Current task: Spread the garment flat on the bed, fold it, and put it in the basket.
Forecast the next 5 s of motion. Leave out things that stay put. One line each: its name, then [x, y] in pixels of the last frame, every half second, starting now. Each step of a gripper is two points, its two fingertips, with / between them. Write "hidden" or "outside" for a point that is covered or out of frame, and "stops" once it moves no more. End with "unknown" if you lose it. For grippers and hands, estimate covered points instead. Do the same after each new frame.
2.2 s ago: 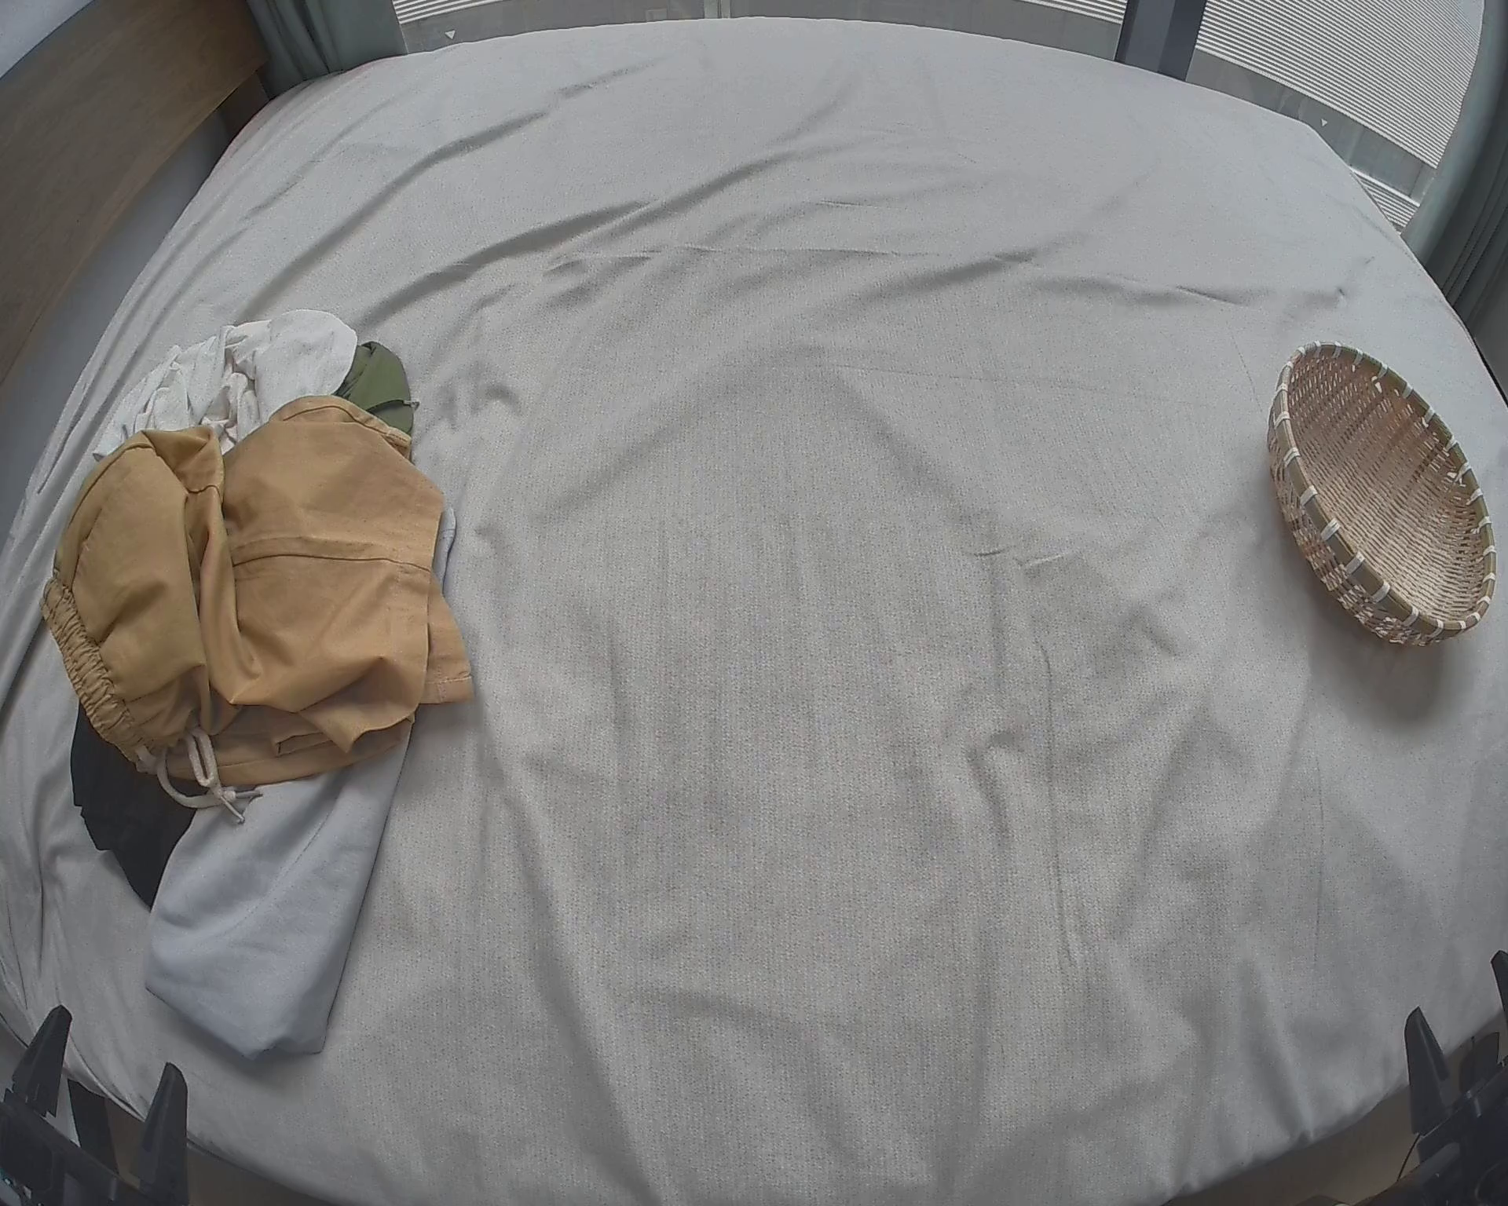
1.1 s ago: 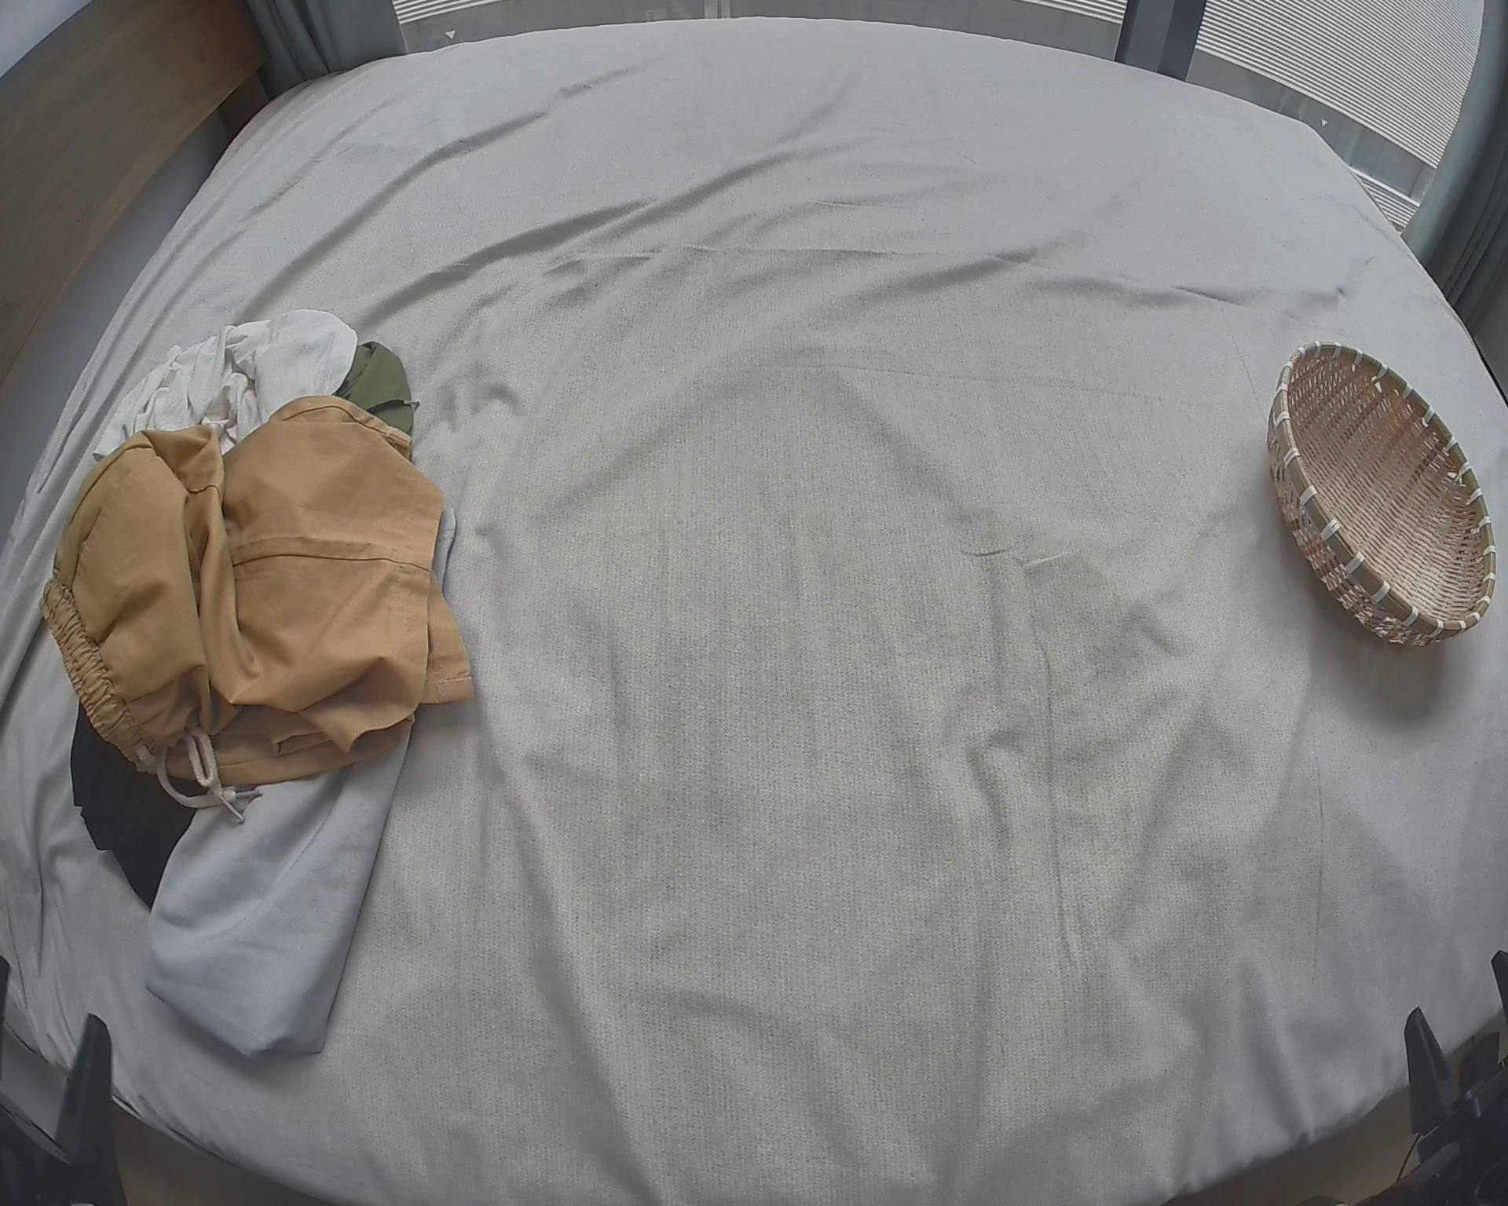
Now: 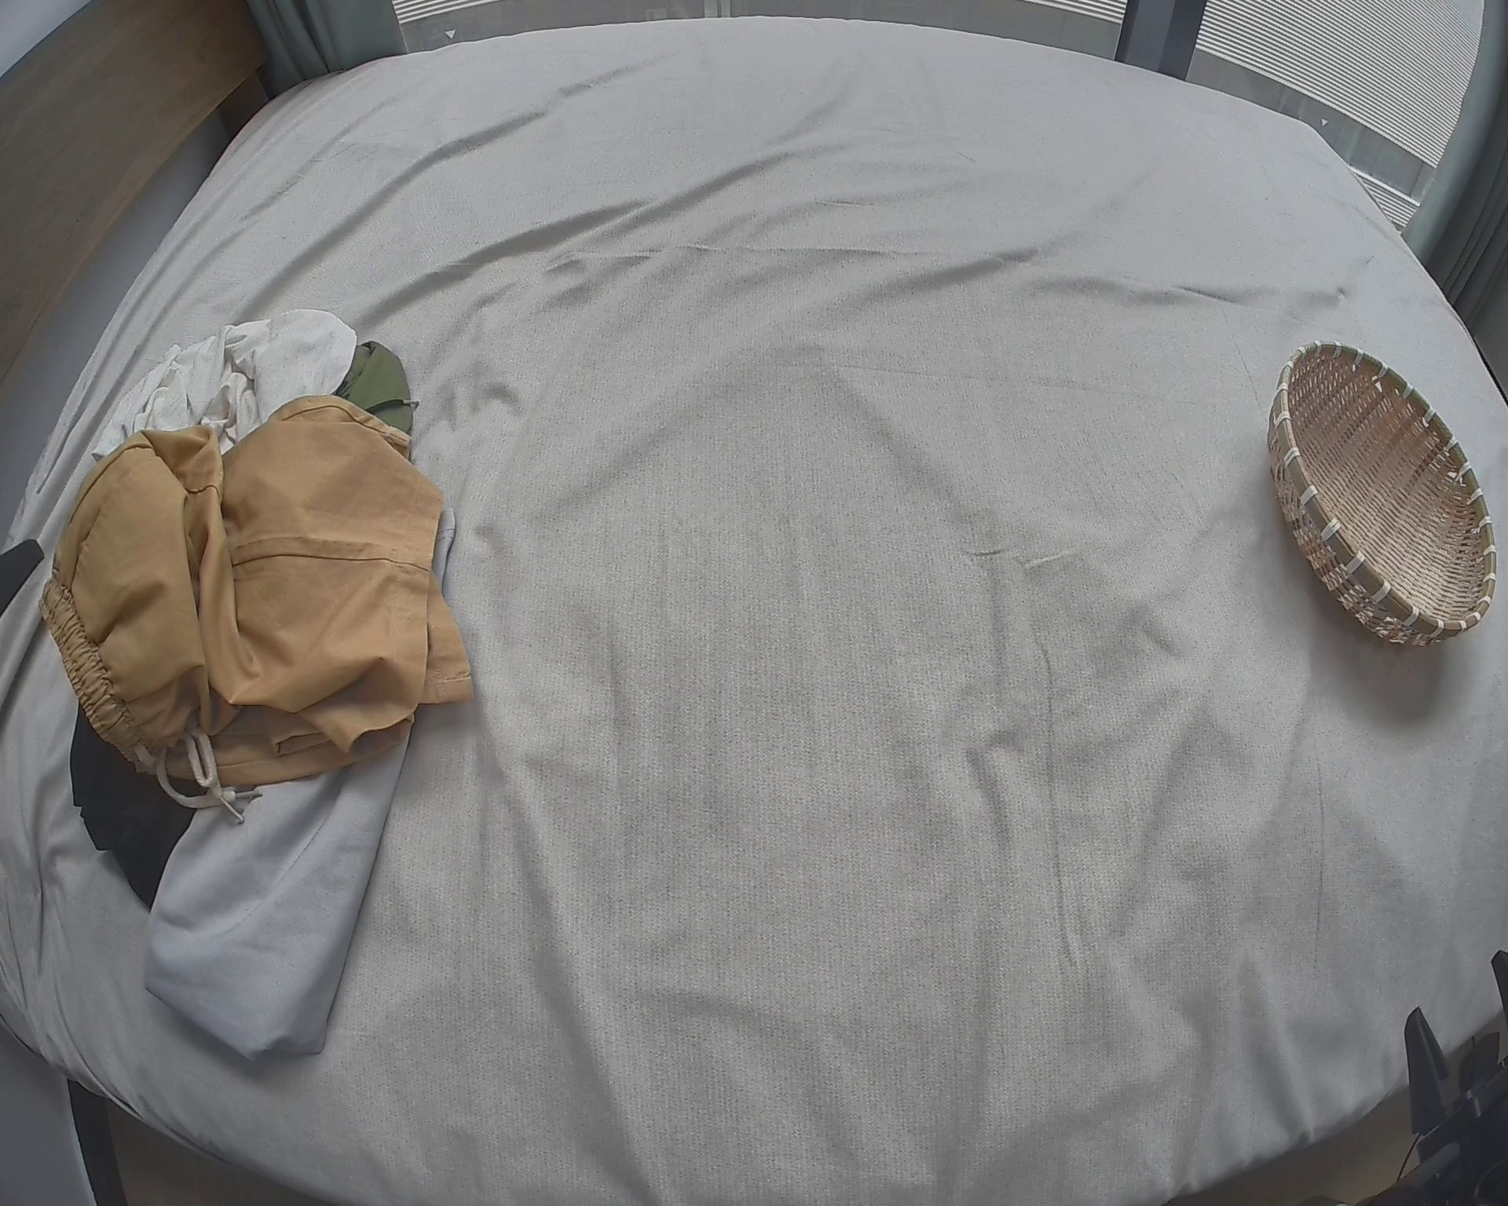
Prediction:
tan drawstring shorts: [259, 594] [259, 594] [259, 594] [260, 592] [261, 589] [267, 582] [273, 572] [330, 537] [363, 424] [577, 353] [695, 353]
robot's left gripper: outside/[31, 551] [14, 667]/[40, 565] [68, 627]/[81, 507] [99, 542]/[109, 420] [106, 515]/[117, 391] [116, 466]/[117, 459] [150, 384]/[150, 377] [290, 312]/[288, 304] outside outside outside

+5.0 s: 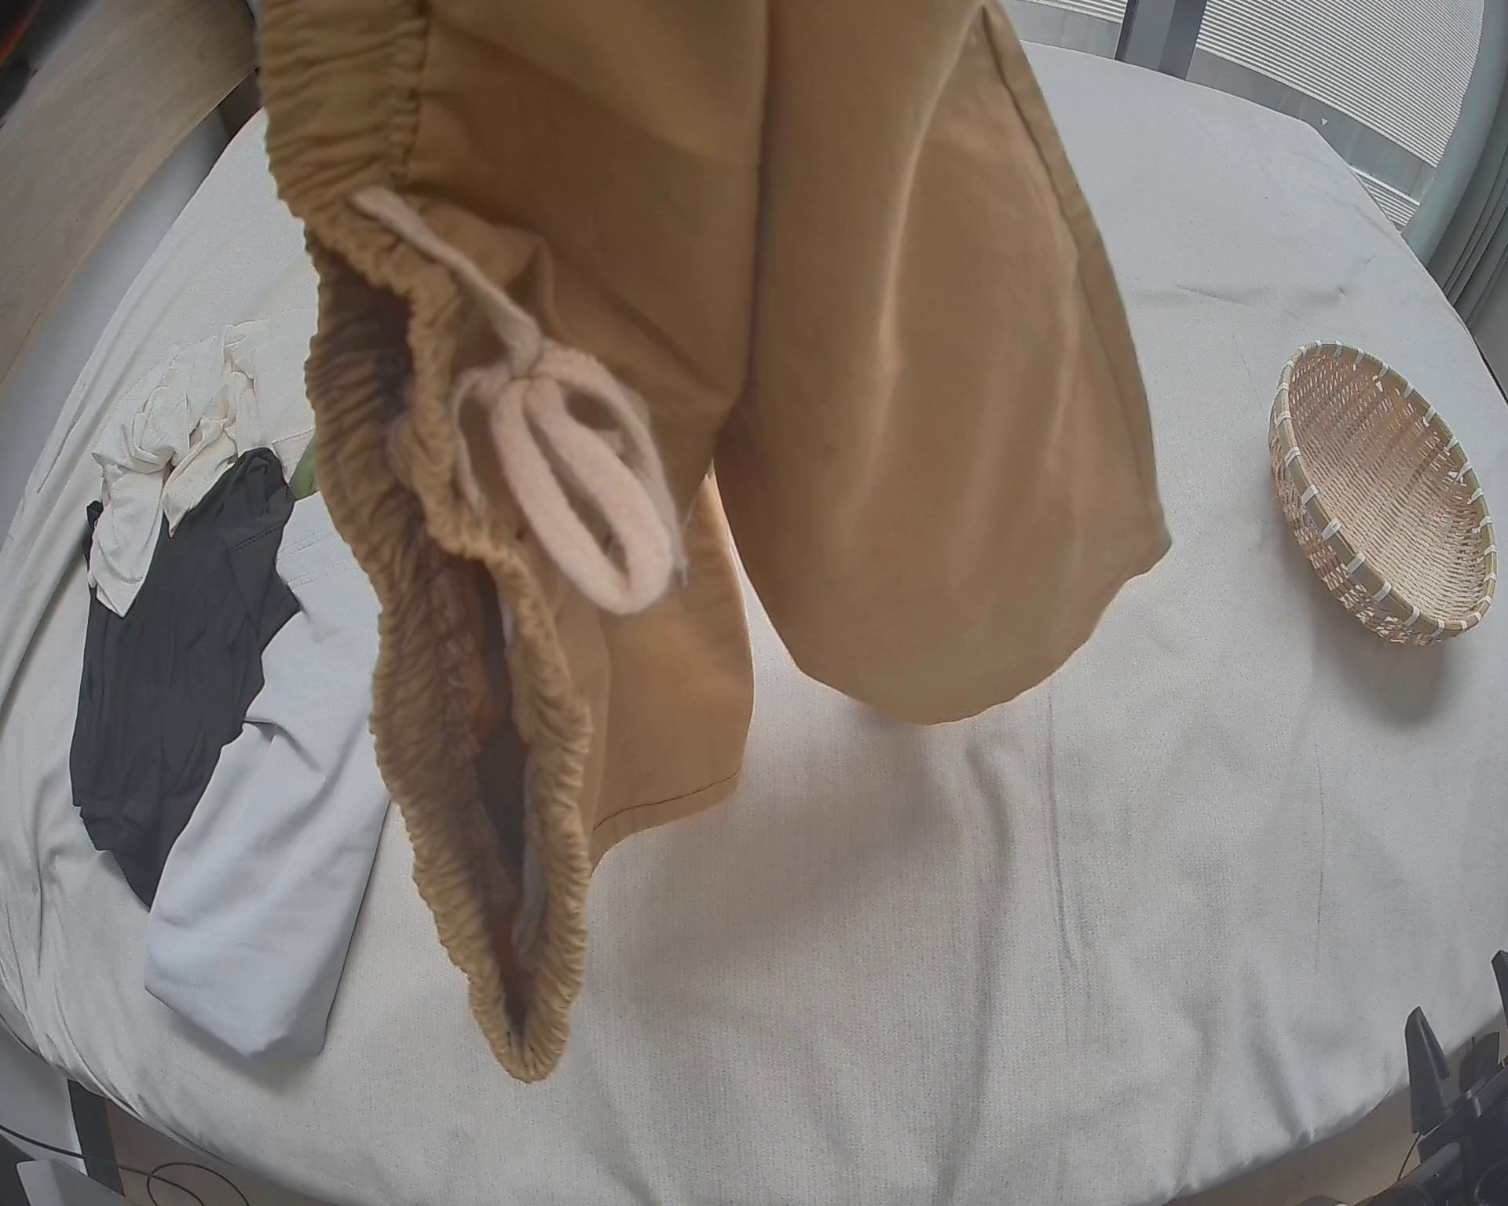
tan drawstring shorts: [695, 353] [690, 360] [700, 387] [708, 381] [722, 374] [724, 370] [725, 373] [722, 377] [722, 375] [734, 401] [760, 473]
robot's right gripper: [1425, 1002]/[1503, 950] [1425, 1002]/[1503, 950] [1425, 1002]/[1503, 949] [1488, 950]/outside [1488, 832]/[1500, 808] [1287, 763]/[1322, 751] [1112, 693]/[1177, 682] [995, 654]/[1068, 637] [990, 627]/[998, 624] [1104, 593]/[1107, 592] [1319, 469]/[1319, 470]

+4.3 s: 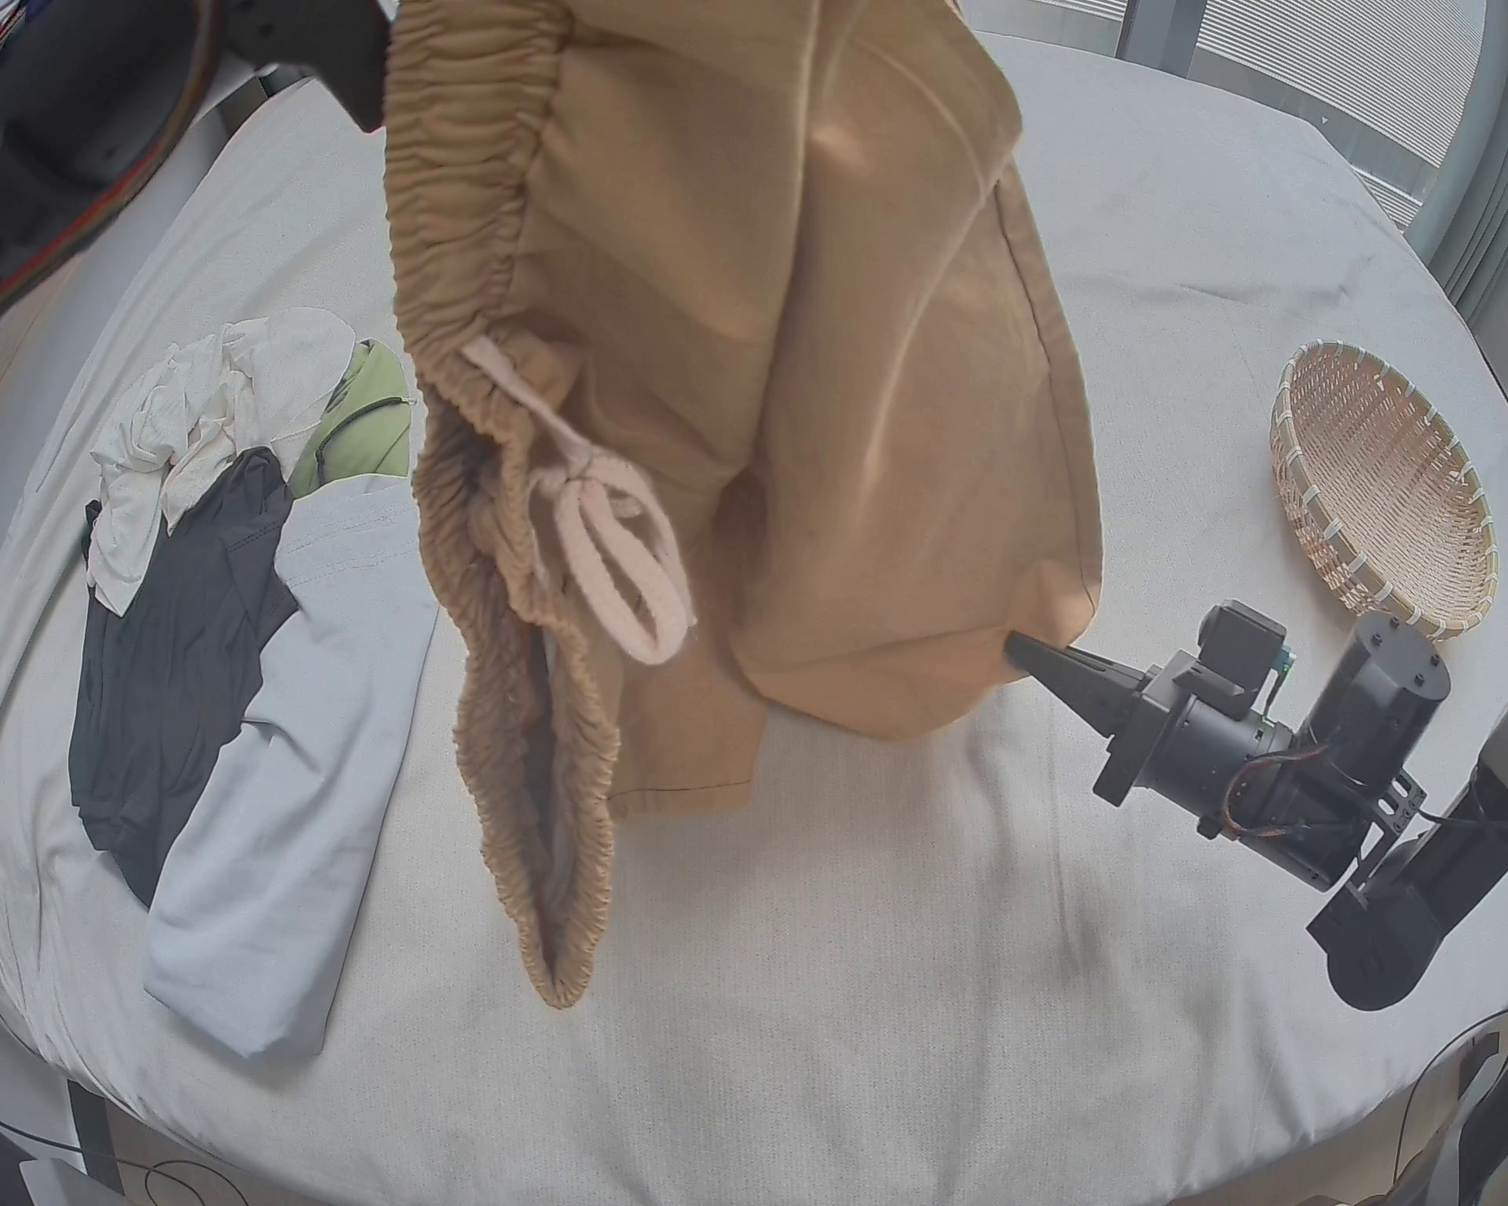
tan drawstring shorts: [723, 372] [749, 444] [775, 517] [801, 589] [789, 648] [786, 653] [785, 655] [785, 656] [785, 644] stops
robot's left gripper: outside outside outside [503, 335]/[507, 325] [461, 461]/[464, 453] [455, 485]/[457, 477] [457, 489]/[460, 481] [457, 491]/[460, 482] [454, 451]/[456, 443] [460, 426]/[462, 417] [457, 430]/[460, 421]
robot's right gripper: [1027, 631]/[1030, 630] [1242, 508]/[1243, 508] [1417, 443]/[1416, 445] [1304, 662]/[1306, 662] [1225, 789]/[1228, 788] [1214, 704]/[1246, 713] [1185, 652]/[1206, 677] [1181, 625]/[1194, 644] [1192, 637]/[1193, 638] [1197, 642]/[1204, 659] [1172, 641]/[1177, 648]

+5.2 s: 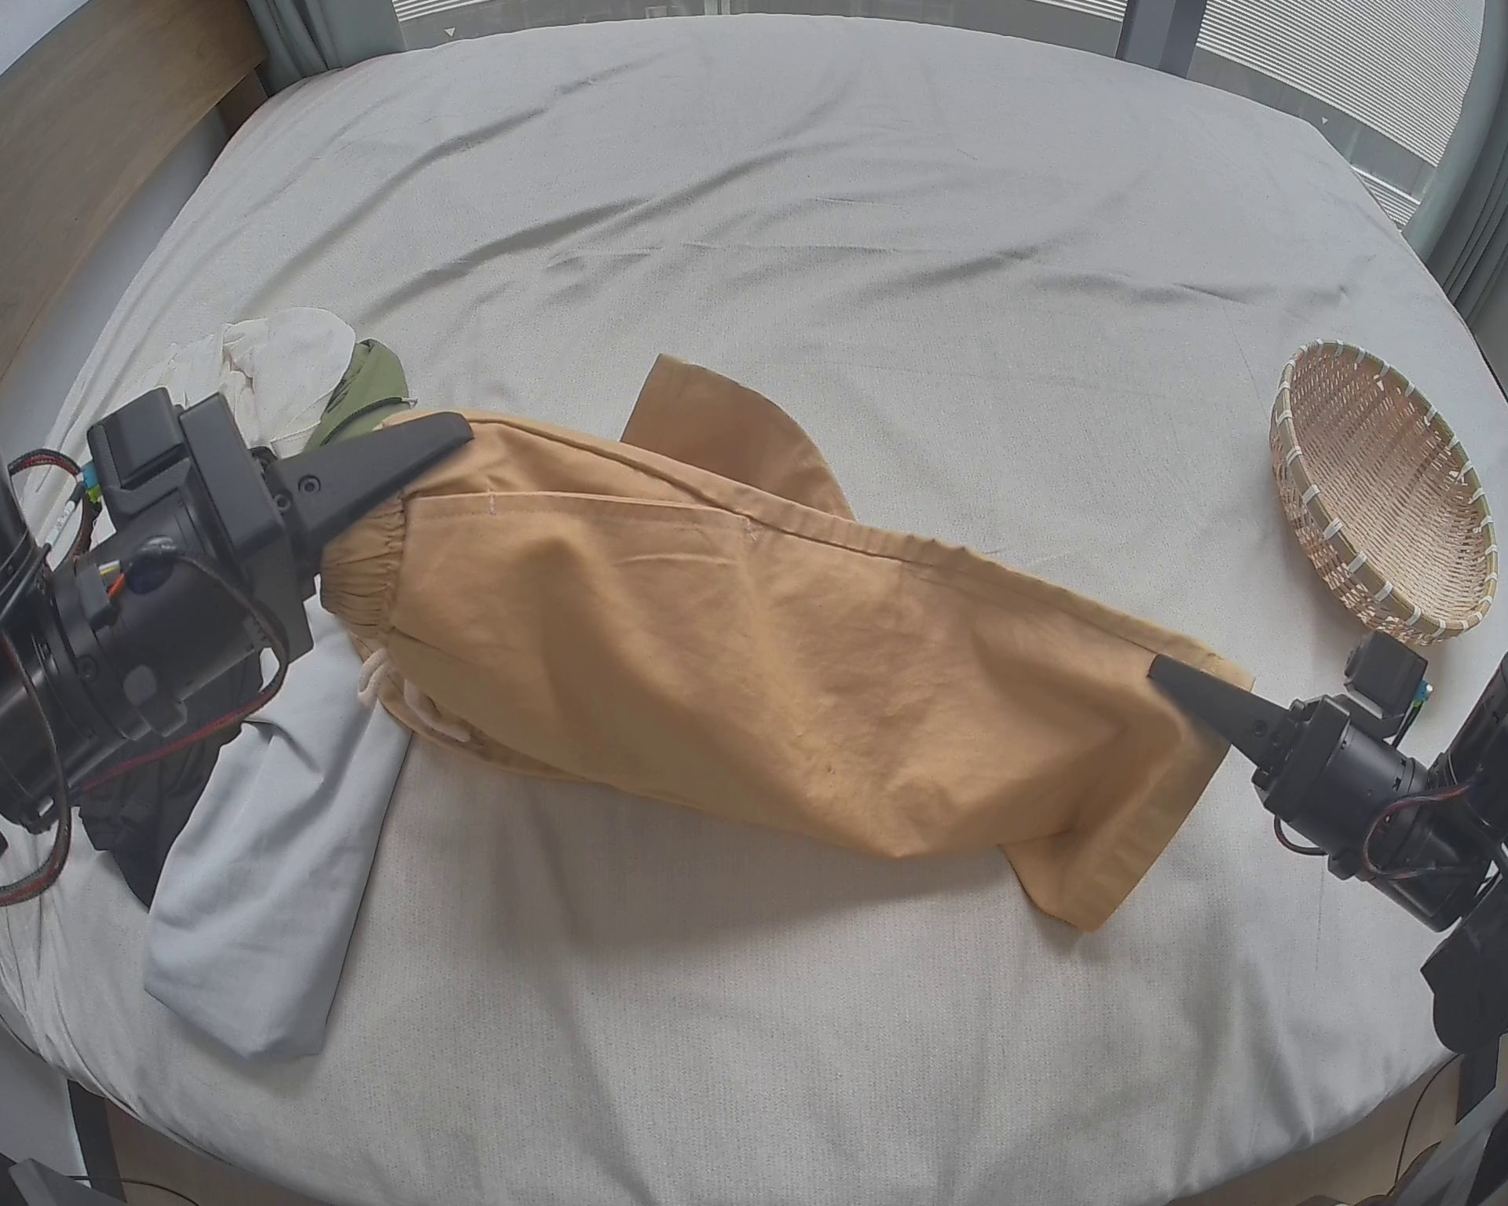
tan drawstring shorts: [780, 641] [773, 556] [766, 471] [783, 362] [825, 294] [796, 410] [775, 495] [764, 499] [753, 522] [742, 545] [735, 570]
robot's left gripper: [457, 431]/[459, 422] [449, 377]/[450, 368] [391, 58]/[389, 46] outside outside outside [194, 253]/[192, 240] [337, 168]/[339, 158] [409, 160]/[412, 152] [467, 149]/[473, 137] [432, 317]/[492, 214]
robot's right gripper: [1167, 652]/[1167, 653] [1235, 617]/[1235, 618] [1413, 431]/[1411, 434] outside outside outside [1468, 296]/[1466, 300] [1348, 235]/[1348, 239] [1279, 228]/[1280, 232] [1205, 218]/[1208, 226] [1161, 247]/[1210, 327]

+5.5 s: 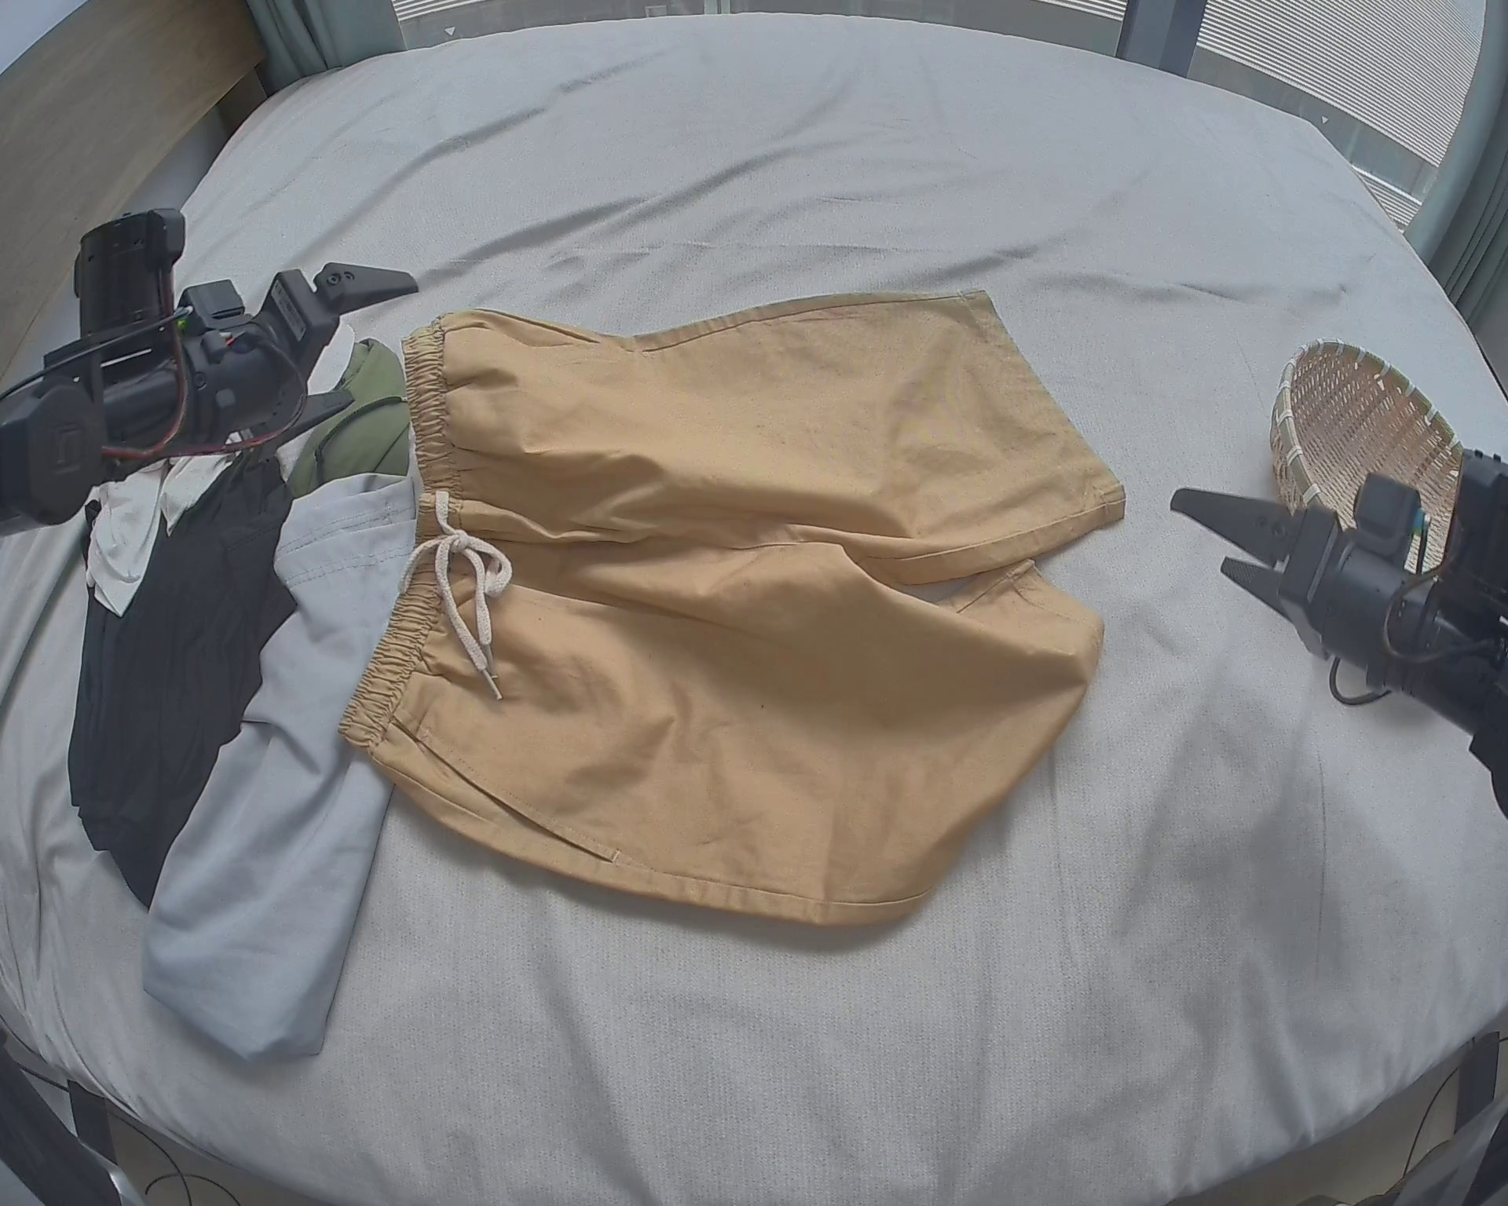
tan drawstring shorts: [735, 598] [735, 598] [735, 598] [743, 601] [763, 608] [766, 610] [768, 612] [768, 612] [768, 615] [771, 621] [774, 627]
robot's left gripper: [345, 403]/[405, 298] [302, 496]/[343, 384] [250, 504]/[273, 386] [250, 525]/[271, 414] [255, 541]/[275, 435] [257, 553]/[278, 450] [264, 578]/[283, 484] [269, 597]/[288, 508] stops
robot's right gripper: [1184, 503]/[1232, 565] [1120, 590]/[1173, 639] [1053, 578]/[1108, 639] [1090, 602]/[1093, 605] [1174, 582]/[1176, 586] [1146, 574]/[1173, 609] [1154, 635]/[1209, 665] [1124, 772]/[1184, 742] [1081, 785]/[1099, 769] [1102, 830]/[1105, 827] [1105, 824]/[1108, 825]

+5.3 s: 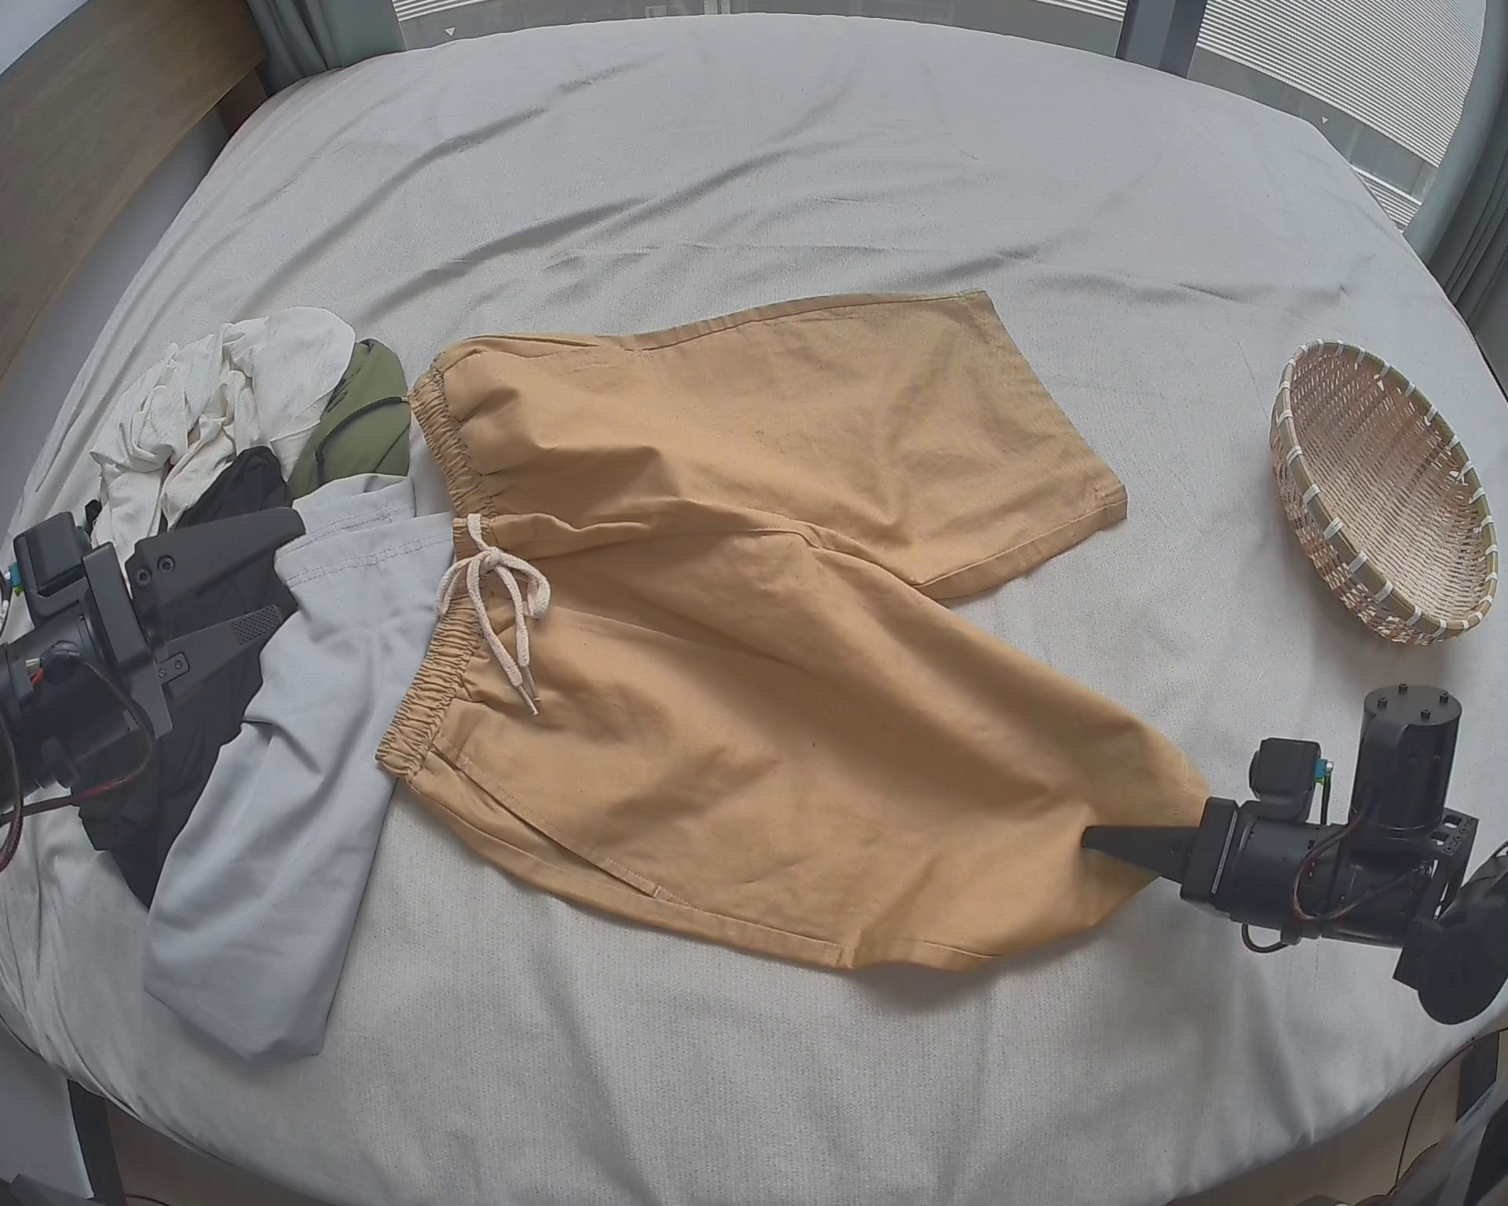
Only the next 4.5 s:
robot's left gripper: [272, 610]/[290, 521] [275, 621]/[294, 535] [276, 632]/[295, 546] [279, 642]/[297, 558] [278, 645]/[297, 563] [284, 660]/[303, 581] [282, 668]/[302, 590] [283, 667]/[302, 589] [285, 676]/[304, 600] [285, 679]/[304, 603]
robot's right gripper: [1088, 815]/[1105, 825] [1114, 692]/[1157, 749] [1108, 635]/[1136, 729] [1137, 645]/[1139, 653] [1187, 584]/[1188, 588] [1154, 653]/[1195, 750] [1096, 636]/[1119, 723] [1134, 610]/[1135, 617] [1173, 614]/[1192, 689] [1103, 650]/[1131, 764]

